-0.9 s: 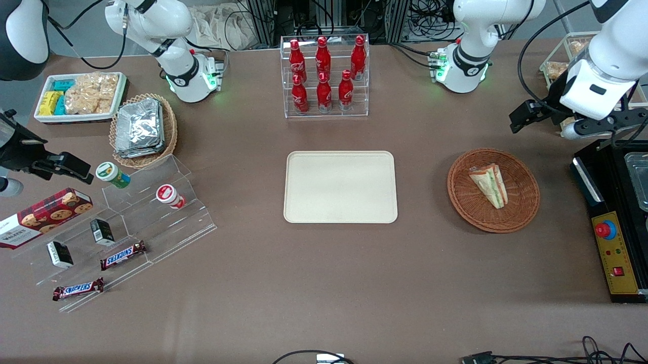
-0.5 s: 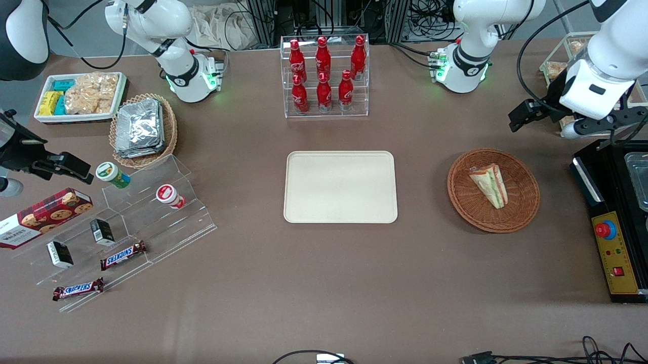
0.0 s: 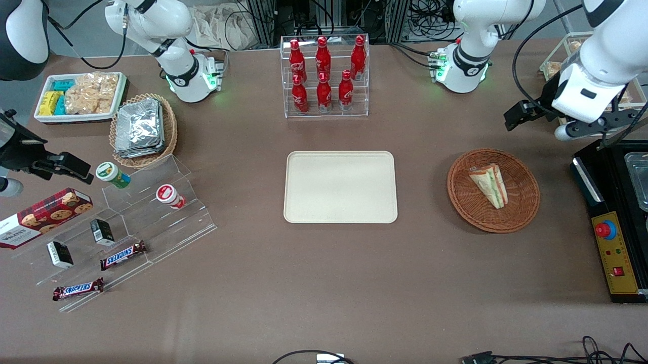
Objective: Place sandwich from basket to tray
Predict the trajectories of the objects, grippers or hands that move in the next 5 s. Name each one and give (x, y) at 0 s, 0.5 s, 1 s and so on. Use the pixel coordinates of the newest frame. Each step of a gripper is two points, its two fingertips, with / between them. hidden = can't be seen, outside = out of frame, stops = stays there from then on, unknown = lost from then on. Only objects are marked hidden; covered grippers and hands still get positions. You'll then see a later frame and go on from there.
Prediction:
wrapped triangular sandwich: (490, 185) (490, 185) (490, 185) (490, 185) (490, 185) (492, 183) (505, 167) (527, 144) (441, 141) (385, 149) hidden
gripper: (509, 127)/(547, 118) (491, 157)/(521, 146) (487, 177)/(513, 165) (480, 187)/(503, 176) (479, 187)/(498, 178) (484, 185)/(492, 181) (510, 162)/(516, 159) (537, 131)/(545, 129) (425, 120)/(434, 119) (375, 143)/(383, 142) (373, 175)/(380, 175)

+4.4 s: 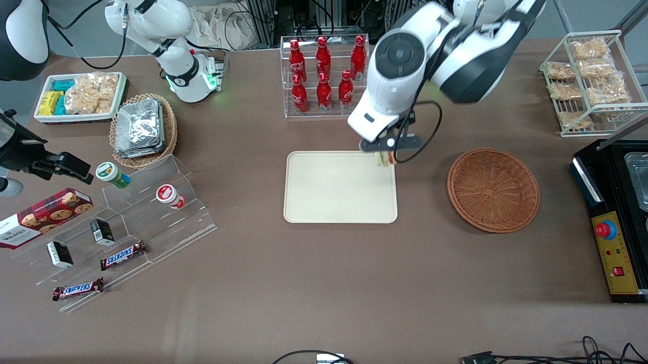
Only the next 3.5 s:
wrapped triangular sandwich: (385, 149) hidden hidden hidden hidden (378, 190) stops
gripper: (378, 131)/(387, 130) (374, 169)/(381, 169) (374, 184)/(380, 184) (367, 184)/(387, 185) (364, 185)/(390, 185) (371, 177)/(402, 175) (466, 155)/(505, 149) (540, 144)/(579, 136)

